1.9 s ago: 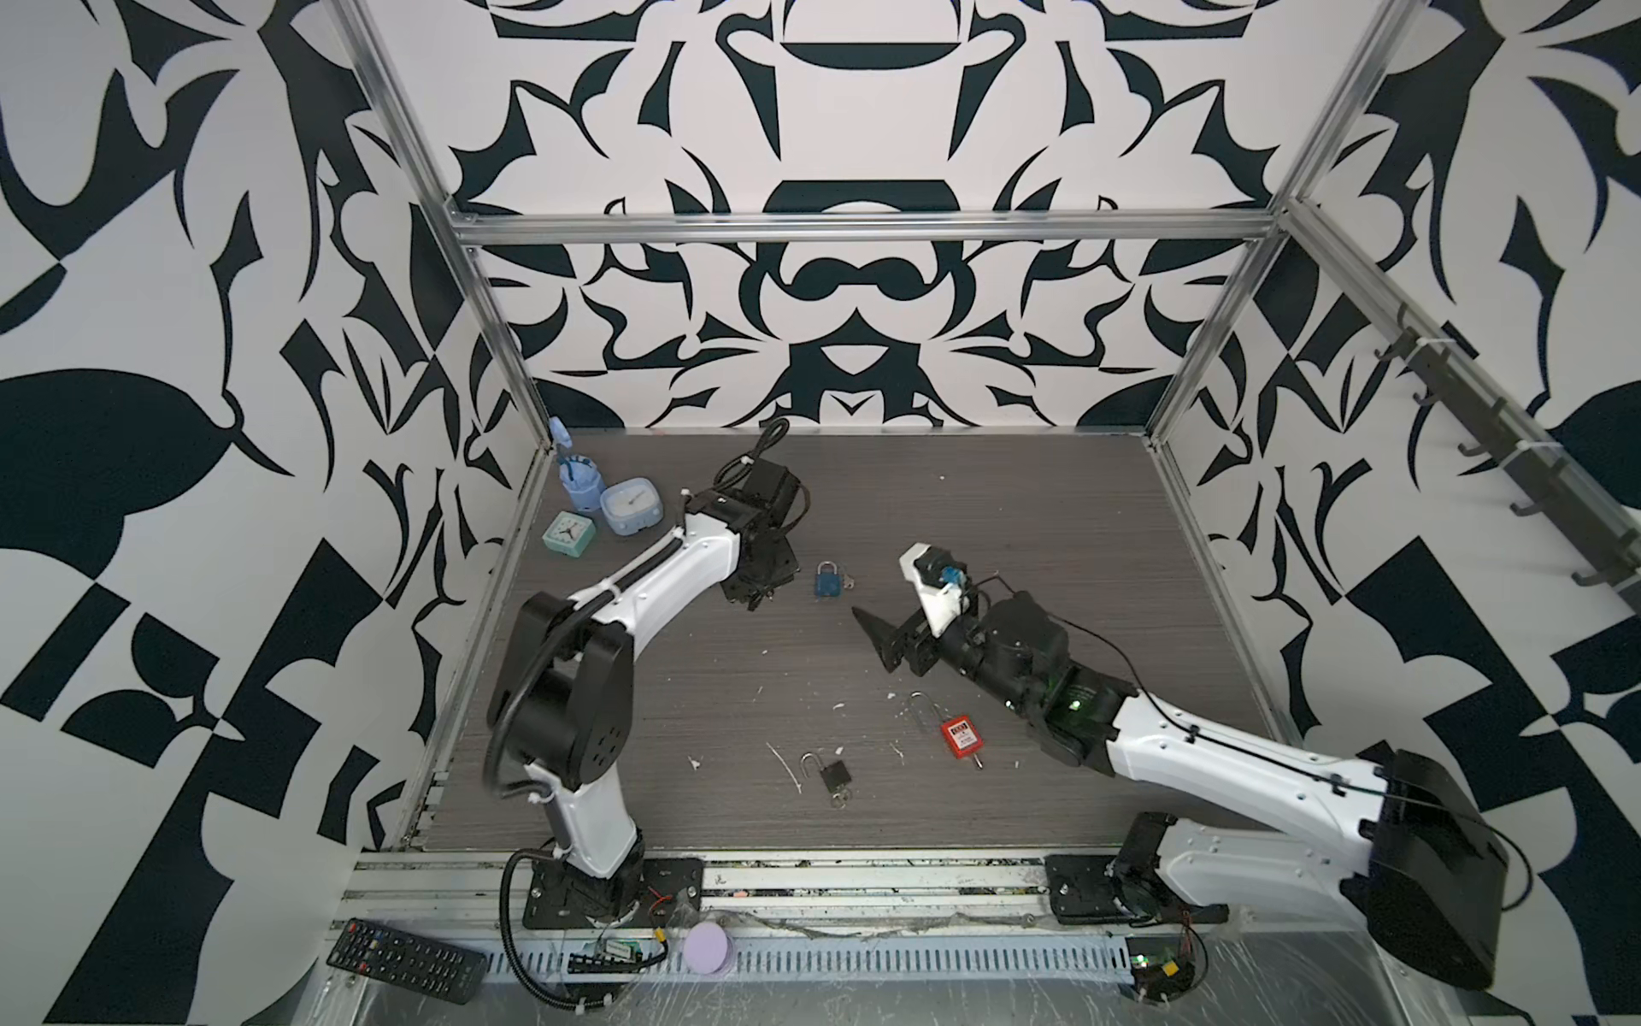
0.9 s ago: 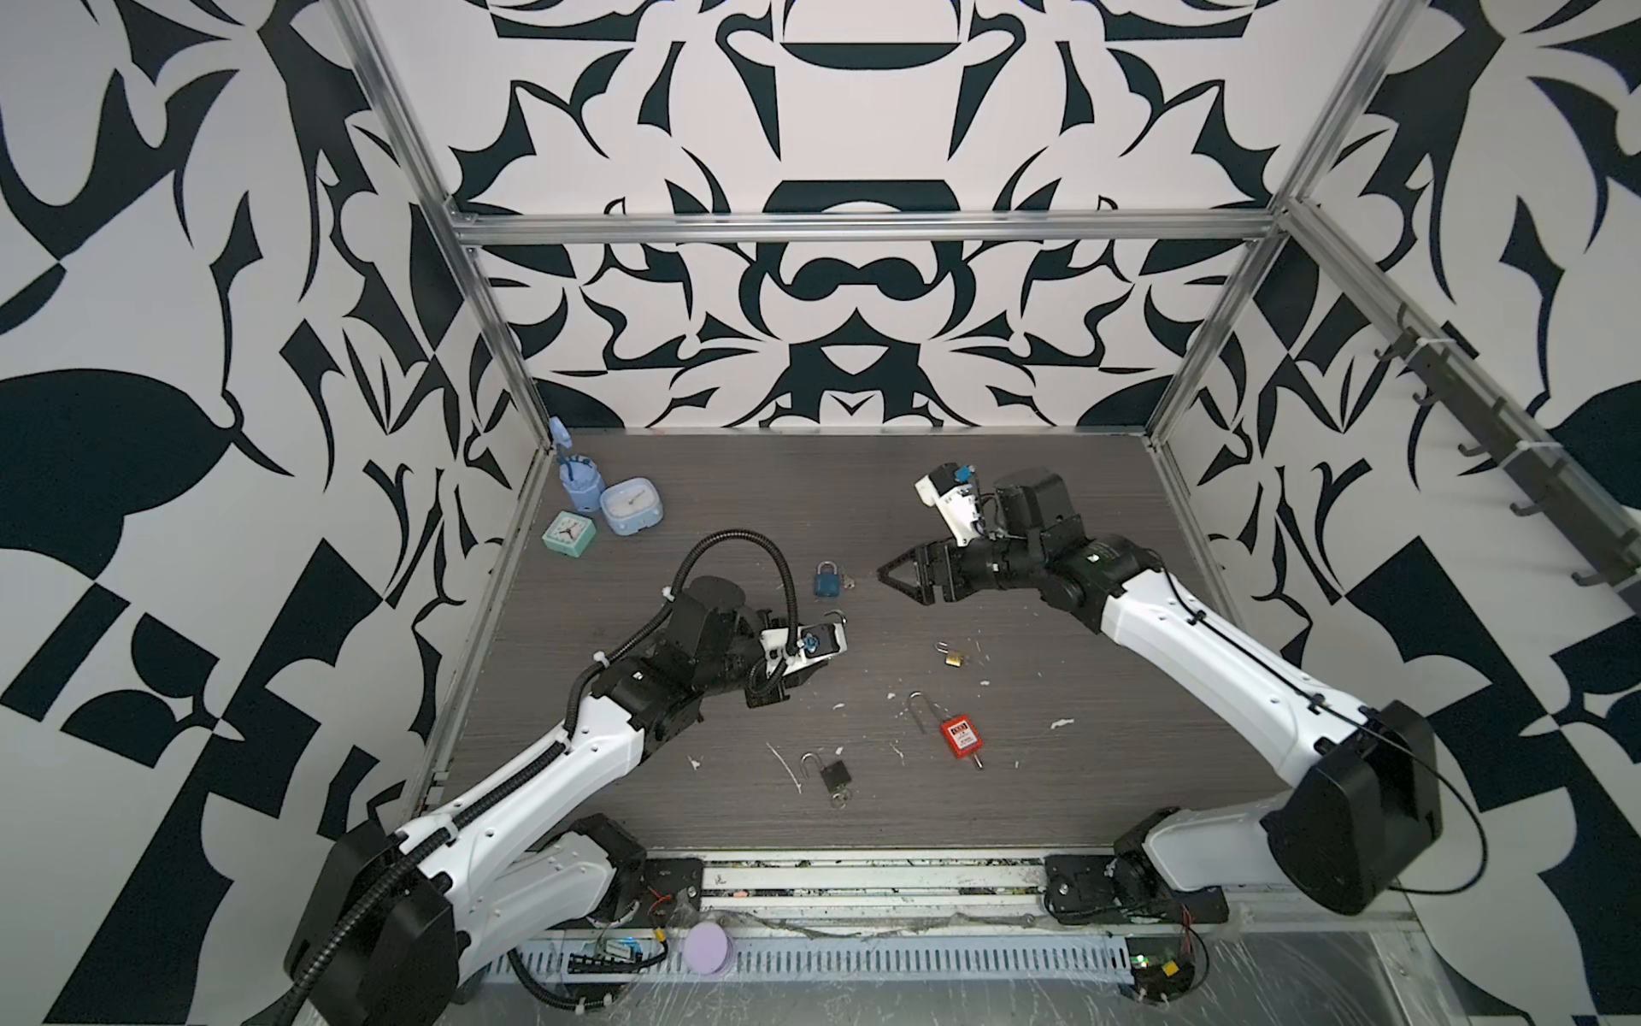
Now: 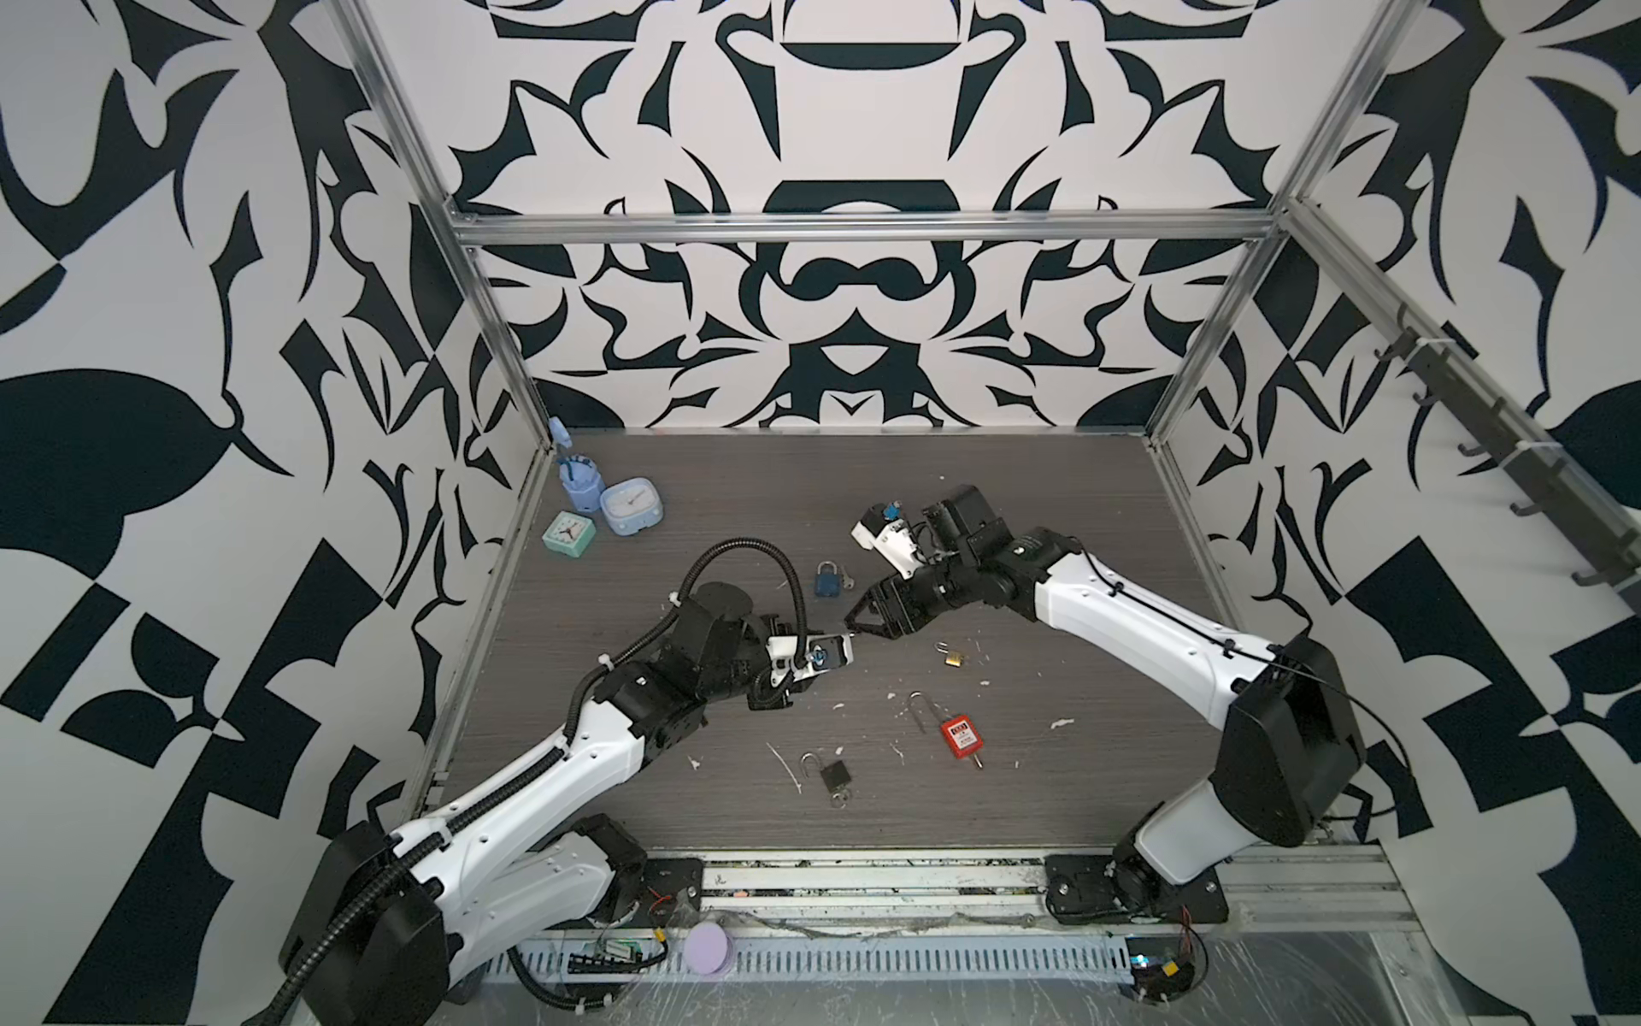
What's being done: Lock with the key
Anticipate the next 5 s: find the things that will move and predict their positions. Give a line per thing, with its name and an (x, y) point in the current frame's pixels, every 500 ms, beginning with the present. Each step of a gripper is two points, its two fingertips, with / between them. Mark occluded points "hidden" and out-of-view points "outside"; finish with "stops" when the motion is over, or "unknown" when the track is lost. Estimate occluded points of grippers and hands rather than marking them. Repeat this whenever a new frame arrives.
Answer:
robot's left gripper: (821, 635)/(825, 662) (821, 632)/(826, 659) (823, 635)/(827, 663) (823, 628)/(828, 655) (816, 613)/(823, 639) (814, 613)/(821, 638) (816, 616)/(825, 641) (819, 624)/(827, 649) (822, 620)/(833, 645) (815, 607)/(834, 626) (791, 557)/(812, 551)
robot's right gripper: (847, 622)/(869, 609) (858, 614)/(877, 598) (845, 637)/(857, 625) (850, 633)/(852, 630) (840, 620)/(841, 619) (835, 620)/(836, 619) (834, 623)/(836, 622) (831, 631)/(833, 631) (834, 620)/(840, 618) (886, 552)/(905, 541) (893, 585)/(909, 571)

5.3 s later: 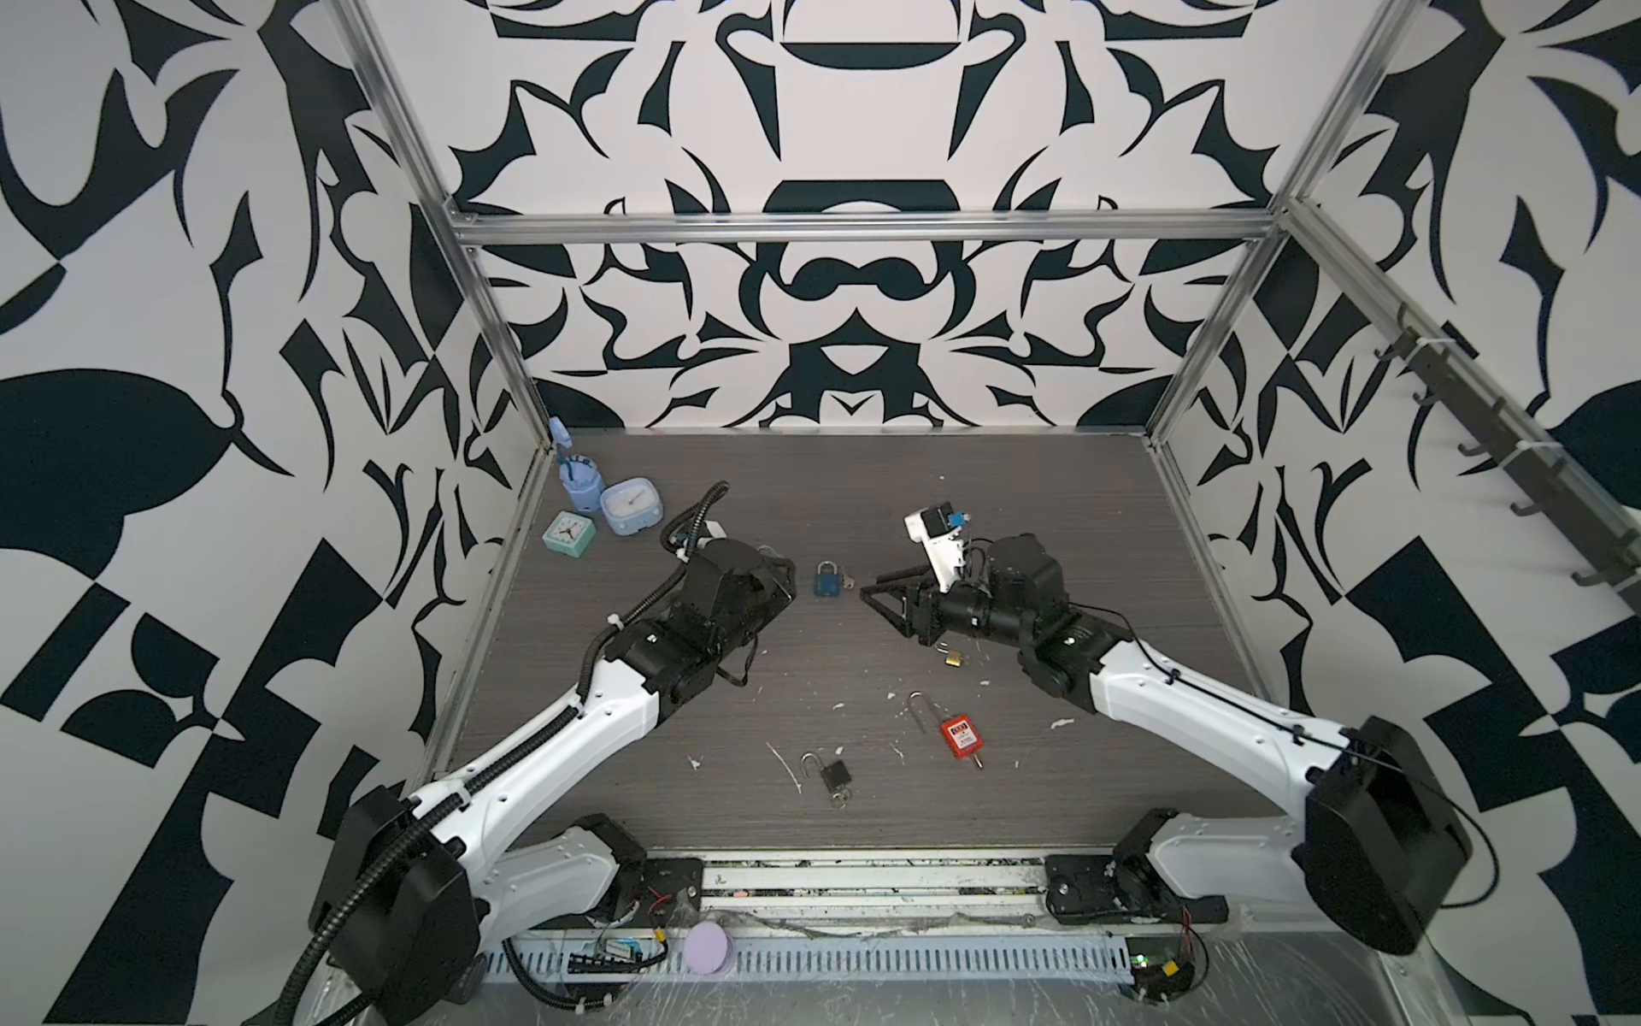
robot's left gripper: (775, 581)/(791, 566) (787, 586)/(803, 569) (786, 587)/(801, 570) (786, 589)/(801, 572) (782, 588)/(797, 571) (719, 557)/(731, 538) (728, 558)/(742, 539) (760, 586)/(776, 569) stops
robot's right gripper: (863, 592)/(877, 582) (815, 593)/(827, 585) (803, 594)/(812, 588) (800, 591)/(801, 591) (799, 591)/(800, 591) (819, 621)/(819, 621) (803, 602)/(812, 596) (782, 590)/(791, 586) stops

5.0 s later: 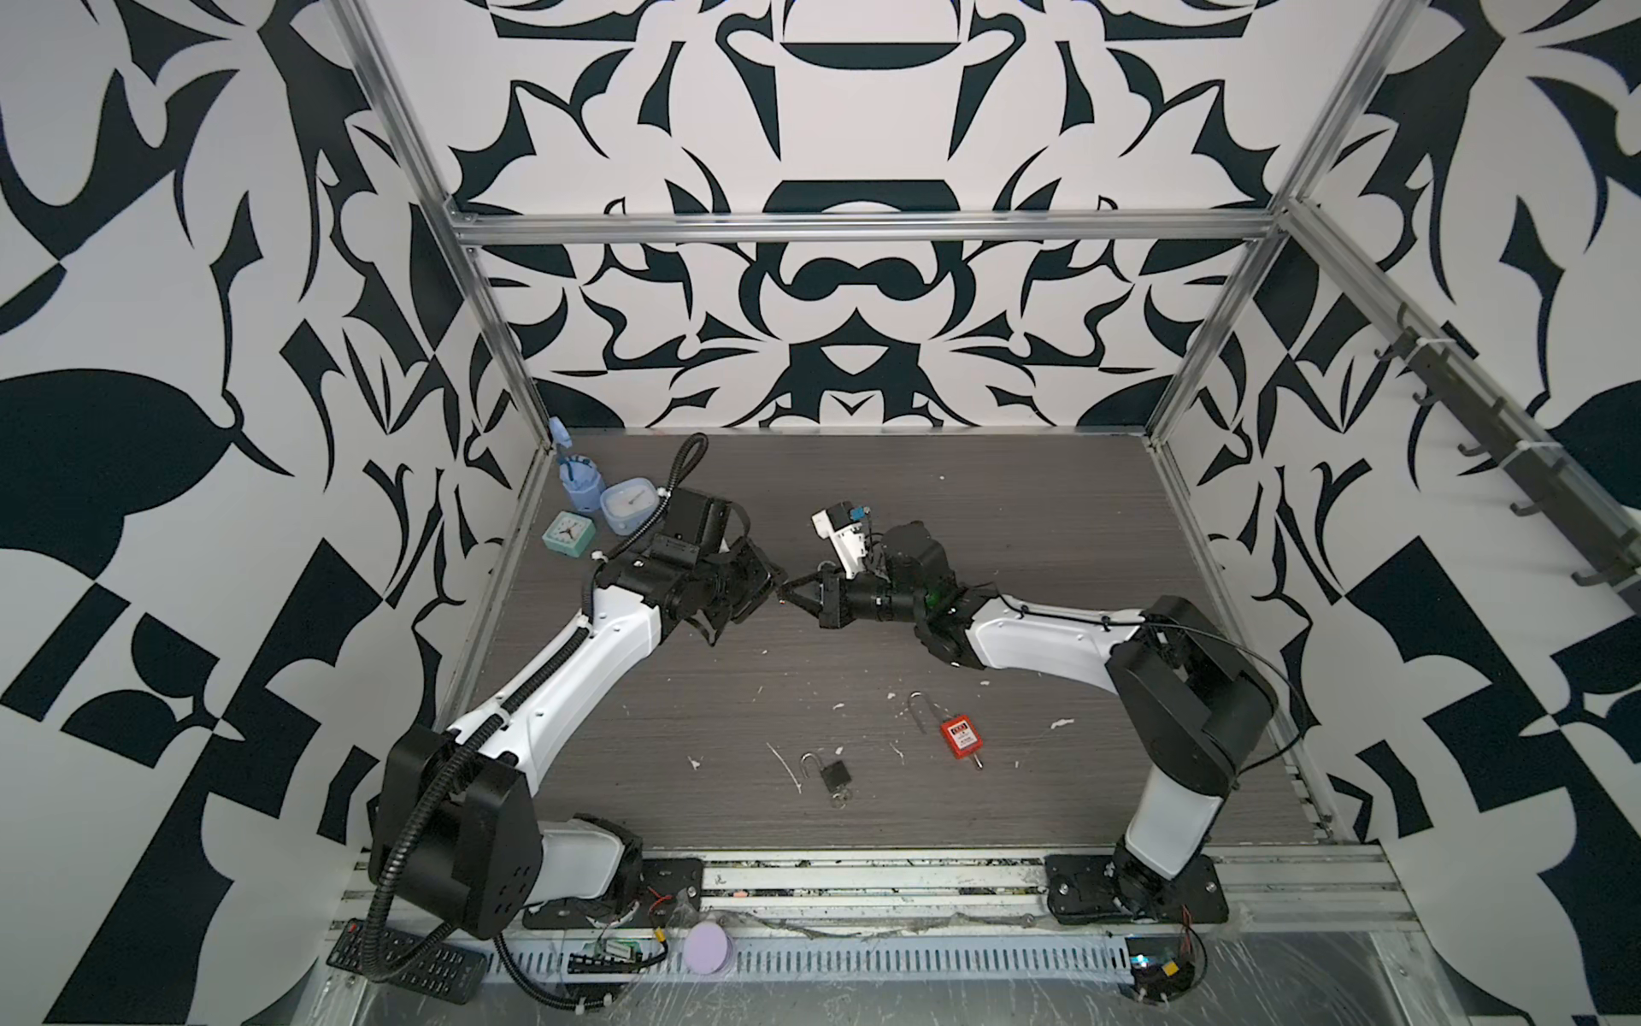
robot's left gripper: (768, 593)/(784, 576) (757, 593)/(775, 576) (715, 584)/(732, 566) (724, 624)/(746, 615) (750, 637)/(772, 634) (746, 636)/(768, 636) (743, 635)/(764, 637) (723, 611)/(774, 616) (642, 554)/(715, 540) (652, 550)/(722, 546) (665, 548)/(733, 546)
robot's right gripper: (781, 591)/(781, 591) (777, 594)/(778, 594) (793, 631)/(793, 631) (836, 613)/(836, 613) (847, 629)/(847, 629) (847, 630)/(847, 630) (847, 630)/(847, 630) (848, 629)/(848, 629) (817, 620)/(817, 620) (790, 620)/(790, 620) (779, 626)/(779, 626)

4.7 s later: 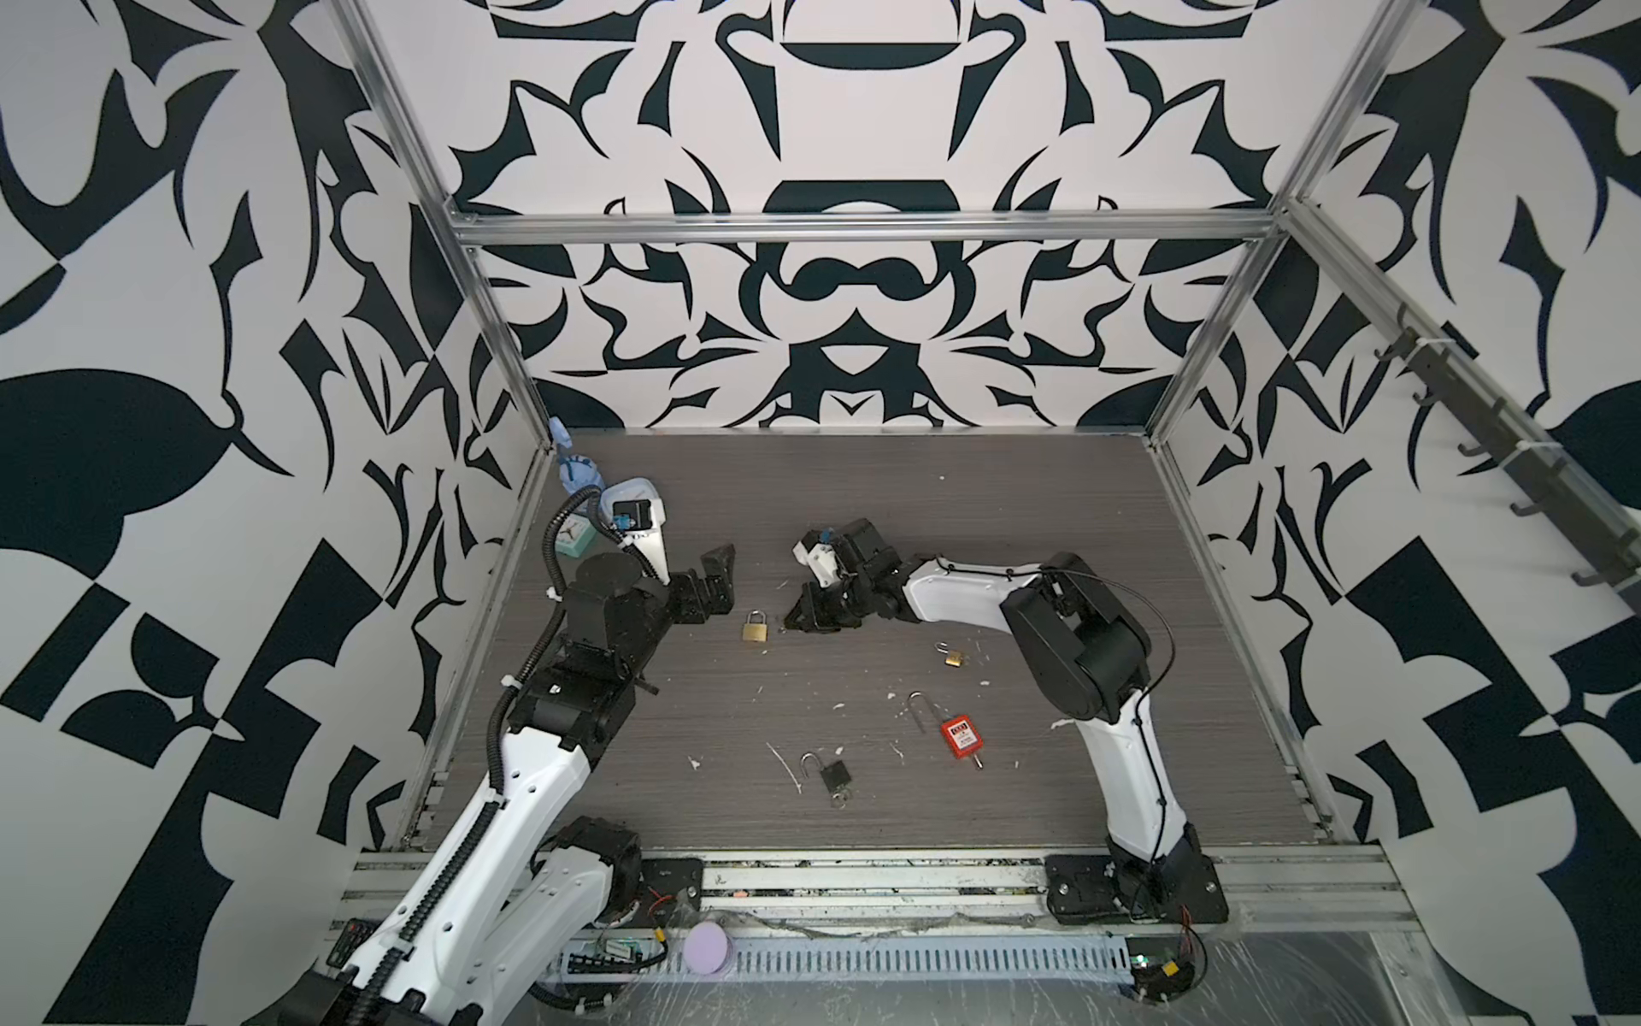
robot's left gripper: (661, 550)/(730, 548) (666, 548)/(734, 546) (666, 548)/(734, 547) (657, 540)/(727, 530) (732, 570)/(797, 563) (783, 724)/(855, 724) (785, 772)/(852, 758) (793, 784)/(854, 767) (809, 789)/(852, 777) (824, 791)/(847, 784) (826, 674)/(850, 678)
robot's right gripper: (785, 623)/(786, 623) (776, 628)/(776, 628) (773, 627)/(780, 627) (803, 571)/(820, 568) (936, 597)/(970, 589) (911, 709)/(937, 687) (892, 792)/(907, 746) (902, 780)/(921, 734) (903, 780)/(921, 734) (904, 771)/(924, 726) (927, 690)/(962, 658)

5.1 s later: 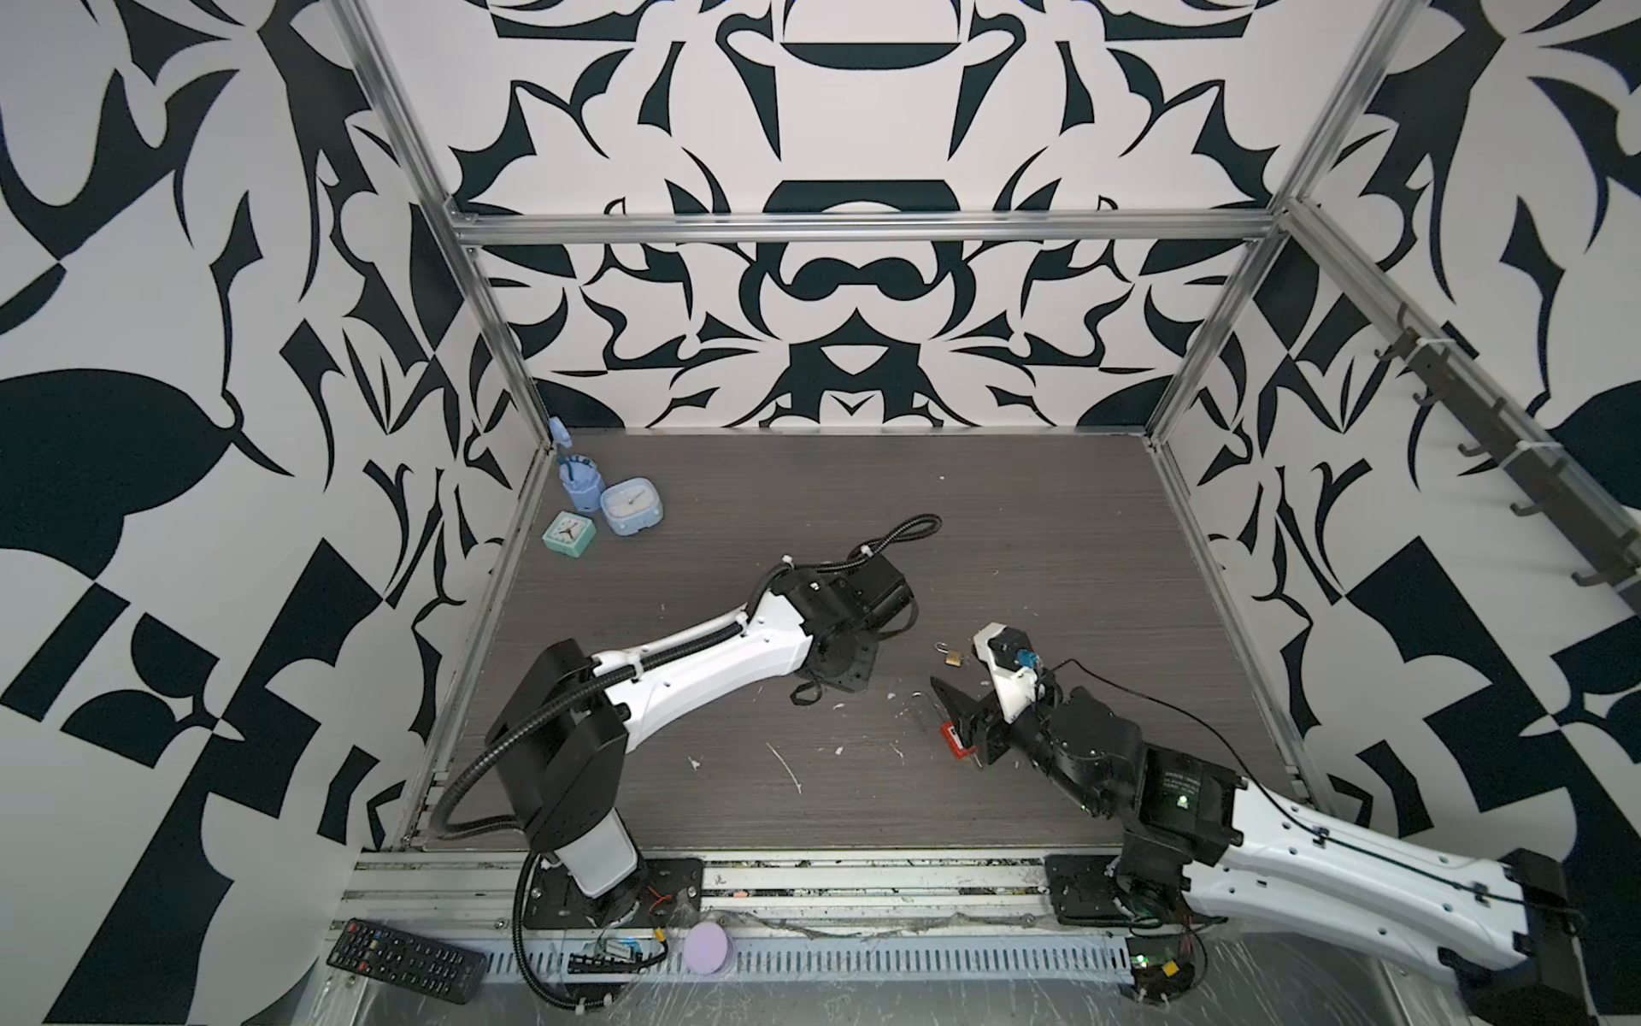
robot's left gripper: (823, 663)/(846, 670) (832, 687)/(839, 714) (845, 703)/(847, 731) (834, 675)/(840, 701) (844, 666)/(850, 691) (838, 662)/(845, 686) (834, 653)/(842, 677) (835, 650)/(842, 674) (826, 633)/(836, 655) stops
robot's right gripper: (933, 678)/(971, 650) (919, 615)/(953, 608) (868, 655)/(888, 642) (871, 687)/(887, 675) (876, 666)/(888, 654) (869, 662)/(873, 658) (858, 657)/(864, 652) (856, 645)/(860, 643) (849, 631)/(850, 631) stops

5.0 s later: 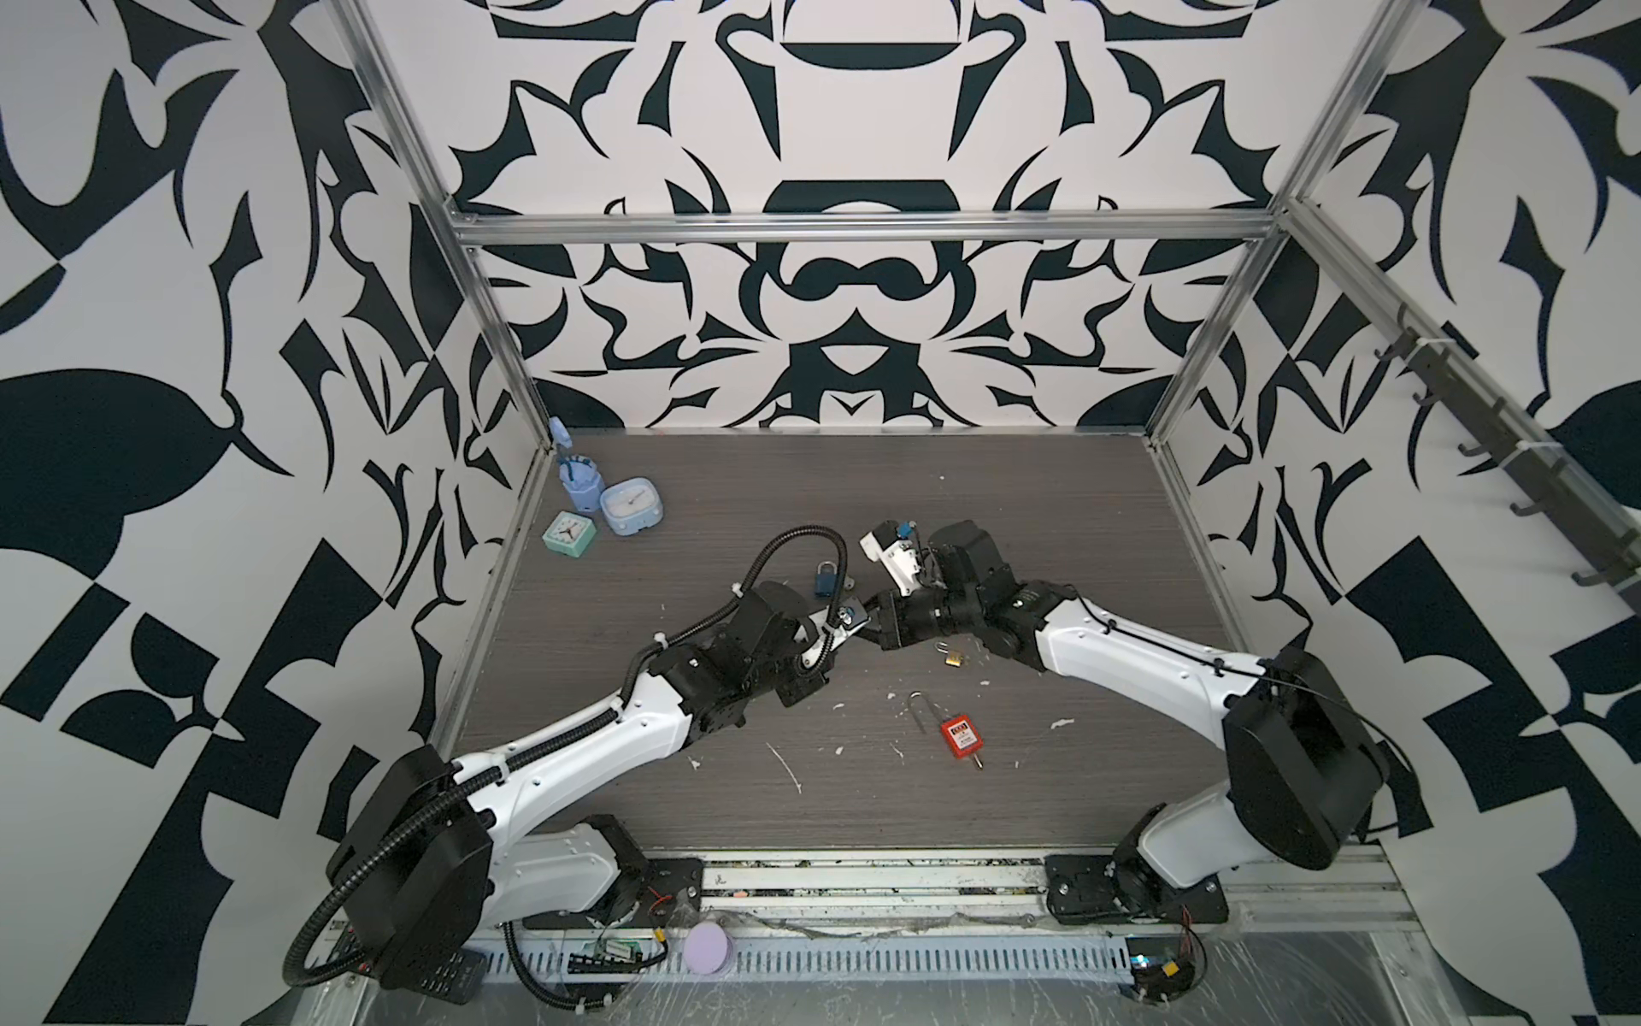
robot's left gripper: (824, 630)/(836, 651) (815, 624)/(828, 644) (809, 622)/(823, 641) (808, 618)/(822, 637) (806, 603)/(824, 618) (793, 574)/(812, 567) (798, 586)/(811, 569) stops
robot's right gripper: (841, 627)/(843, 627) (833, 622)/(835, 621) (824, 620)/(825, 620) (824, 613)/(825, 613) (865, 558)/(883, 554) (895, 601)/(911, 593) (852, 607)/(864, 599) (825, 599)/(835, 591) (818, 598)/(827, 591) (812, 591)/(816, 588) (811, 593)/(812, 593)

